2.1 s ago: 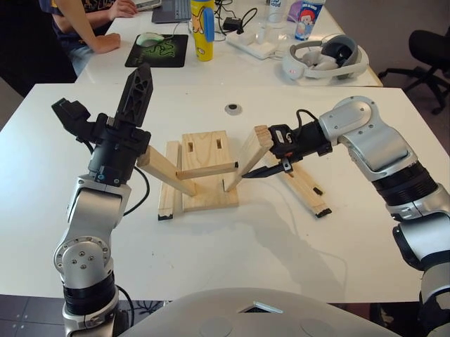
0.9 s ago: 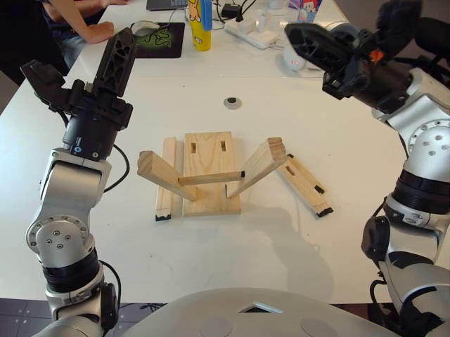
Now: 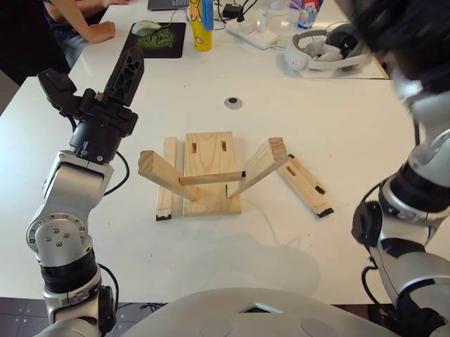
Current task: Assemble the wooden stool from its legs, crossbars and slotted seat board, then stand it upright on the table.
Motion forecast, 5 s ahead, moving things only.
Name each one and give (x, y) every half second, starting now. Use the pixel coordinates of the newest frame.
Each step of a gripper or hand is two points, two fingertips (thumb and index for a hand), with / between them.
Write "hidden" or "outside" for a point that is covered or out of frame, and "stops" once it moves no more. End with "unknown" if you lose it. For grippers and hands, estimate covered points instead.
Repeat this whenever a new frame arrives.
partly assembled wooden stool: (210, 172) (204, 165) (200, 166) (197, 166) (196, 171) (195, 180) (195, 184) (195, 184) (243, 148) (257, 166) (238, 141)
slotted wooden leg: (296, 180) (296, 180) (296, 180) (296, 180) (296, 180) (296, 180) (296, 180) (296, 180) (300, 178) (326, 220) (326, 220)
short wooden crossbar: (306, 174) (306, 174) (306, 174) (306, 174) (306, 174) (306, 174) (306, 174) (306, 174) (314, 173) (369, 237) (369, 237)
left gripper: (133, 47)/(139, 46) (137, 43)/(143, 41) (136, 44)/(142, 42) (122, 45)/(128, 44) (96, 48)/(101, 47) (89, 55)/(94, 54) (94, 62)/(98, 62) (97, 68)/(101, 67) (97, 68)/(101, 67) (93, 69)/(97, 68) (91, 67)/(96, 66)
right gripper: (325, 0)/(329, 0) (226, 74)/(229, 69) (224, 84)/(227, 80) (224, 103)/(226, 100) (223, 151)/(222, 146) (214, 176)/(212, 171) (222, 163)/(223, 160) (240, 168)/(241, 166) (264, 159)/(263, 156) (279, 204)/(279, 201) (246, 180)/(246, 177)
human hand on the left: (109, 22)/(114, 27) (105, 23)/(110, 28) (106, 23)/(111, 28) (106, 23)/(111, 28) (107, 23)/(112, 28) outside outside outside outside (96, 32)/(97, 41) (97, 32)/(98, 41)
human hand on the right: (124, 0)/(131, 1) (122, 0)/(129, 1) outside outside (127, 0)/(134, 1) outside outside (109, 0)/(117, 1) (112, 0)/(118, 4) (109, 0)/(117, 1) outside

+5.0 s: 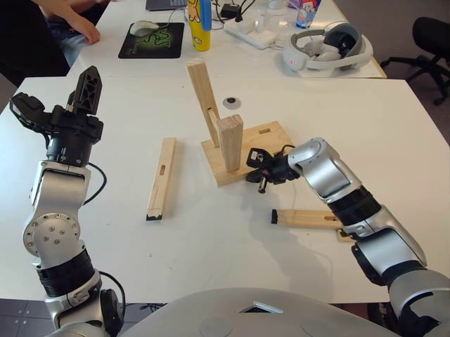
partly assembled wooden stool: (238, 141) (238, 141) (236, 140) (237, 143) (237, 147) (235, 149) (234, 151) (233, 155) (231, 160) stops
left gripper: (91, 67)/(96, 66) (169, 131)/(189, 140) (219, 168)/(229, 180) (205, 155)/(209, 160) (195, 130)/(198, 133) (179, 119)/(182, 121) (155, 119)/(158, 121) (143, 133)/(146, 134) (130, 147)/(133, 148) (126, 147)/(129, 148) (127, 142)/(130, 143)
right gripper: (246, 180)/(246, 177) (287, 120)/(288, 117) (280, 131)/(279, 128) (284, 151)/(284, 148) (278, 171)/(279, 168) (276, 159)/(277, 157) (317, 155)/(315, 149) (373, 182)/(363, 169) (430, 209)/(411, 188) (412, 248)/(391, 222) (379, 249)/(362, 224)
human hand on the left: (97, 32)/(98, 41) (98, 32)/(99, 41) (97, 32)/(98, 41) (62, 32)/(59, 41) (26, 32)/(20, 41) outside outside outside (32, 36)/(22, 49) (23, 35)/(16, 46) outside
human hand on the right: outside (98, 0)/(103, 2) (98, 0)/(104, 2) (101, 0)/(106, 3) (102, 0)/(105, 5) (102, 0)/(105, 5) (104, 2)/(107, 7) (99, 6)/(102, 14) (94, 10)/(98, 20) outside outside

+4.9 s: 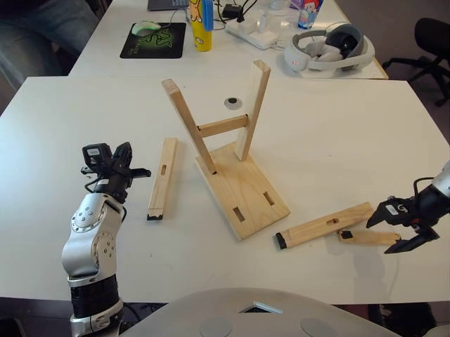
slotted wooden leg: (325, 225) (318, 219) stops
short wooden crossbar: (369, 237) (366, 227) (364, 218) (339, 147) (303, 73) (280, 133) (250, 100) (234, 97) (225, 115) (222, 123) (208, 126)
left gripper: (127, 143)/(129, 143) (130, 142)/(133, 143) (131, 141)/(134, 142) (132, 136)/(135, 137) (137, 130)/(140, 132) (159, 131)/(163, 133) (190, 114)/(199, 121) (207, 99)/(219, 111) (214, 85)/(229, 103) (223, 80)/(234, 93) (205, 83)/(216, 93)
right gripper: (385, 253)/(366, 227) (358, 234)/(346, 210) (354, 225)/(347, 210) (331, 150)/(329, 137) (298, 70)/(301, 55) (279, 127)/(283, 116) (248, 95)/(256, 80) (231, 96)/(239, 77) (223, 117)/(229, 96) (220, 128)/(225, 105) (229, 117)/(232, 93)

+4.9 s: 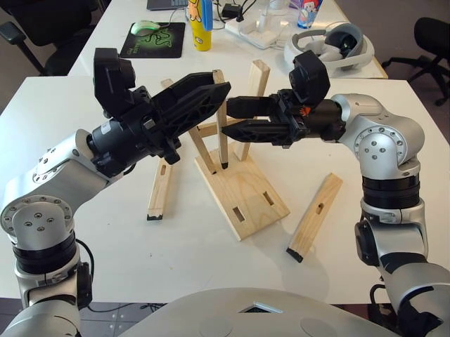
slotted wooden leg: (162, 178) (162, 178) (162, 178) (162, 178) (162, 179) (162, 182) (164, 183) (167, 182) (181, 174) stops
short wooden crossbar: (221, 119) (155, 152) (145, 154) (157, 143) (155, 151) (149, 172) (154, 190) (165, 202) (184, 185) (174, 148) (166, 80)
left gripper: (219, 74)/(231, 85) (149, 118)/(158, 126) (140, 127)/(148, 132) (151, 116)/(158, 122) (152, 124)/(158, 129) (149, 146)/(155, 152) (159, 164)/(165, 171) (175, 176)/(182, 183) (191, 158)/(199, 165) (175, 117)/(183, 125) (148, 44)/(158, 47)
right gripper: (221, 130)/(224, 104) (260, 64)/(264, 48) (258, 69)/(265, 56) (257, 65)/(261, 53) (254, 57)/(259, 46) (258, 54)/(262, 43) (260, 53)/(265, 42) (262, 53)/(266, 43) (262, 52)/(267, 42) (257, 55)/(260, 45) (216, 93)/(213, 79)

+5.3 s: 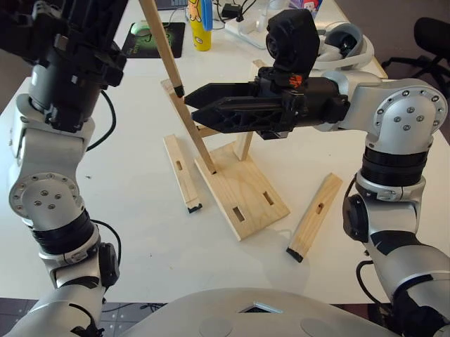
slotted wooden leg: (182, 173) (182, 173) (182, 173) (182, 173) (182, 173) (182, 173) (182, 173) (182, 175) (182, 176) (183, 183) (183, 187)
short wooden crossbar: (161, 39) (186, 31) (156, 29) (113, 72) (160, 134) (168, 147) (168, 147) (173, 147) (177, 147) (177, 154) (174, 160)
left gripper: (132, 0)/(143, 0) (155, 0)/(167, 0) (106, 0)/(118, 0) (76, 36)/(86, 37) (149, 110)/(158, 115) (162, 123)/(170, 131) (161, 124)/(169, 131) (167, 124)/(176, 131) (173, 124)/(182, 131) (172, 131)/(181, 139) (166, 137)/(176, 144)
right gripper: (191, 116)/(184, 100) (156, 77)/(163, 69) (188, 51)/(196, 45) (227, 42)/(234, 35) (235, 25)/(241, 20) (234, 12)/(240, 7) (230, 6)/(236, 1) (228, 5)/(235, 1) (227, 3)/(233, 0) (229, 1)/(235, 0) (232, 0)/(239, 0)

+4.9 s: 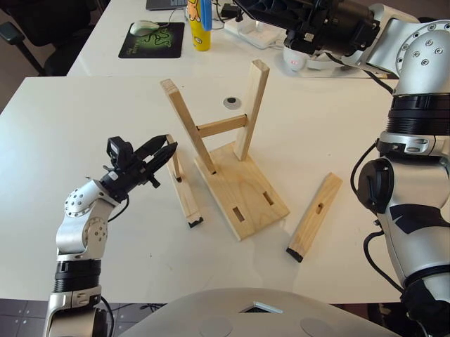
slotted wooden leg: (183, 187) (183, 190) (188, 195) (189, 195) (191, 194) (193, 194) stops
short wooden crossbar: (174, 159) (173, 163) (177, 173) (174, 176) (181, 172) (185, 170) (188, 169) stops
left gripper: (167, 136)/(177, 143) (162, 143)/(174, 150) (166, 157)/(177, 166) (161, 162)/(171, 172) (167, 153)/(177, 164) (166, 143)/(178, 156) (164, 132)/(178, 148) (169, 118)/(178, 127) (178, 109)/(181, 112) (189, 110)/(192, 113) (188, 96)/(191, 99)
right gripper: (231, 0)/(238, 0) (236, 0)/(243, 0) (243, 0)/(249, 0) (249, 0)/(255, 0) (252, 0)/(258, 0) (254, 0)/(260, 0) stops

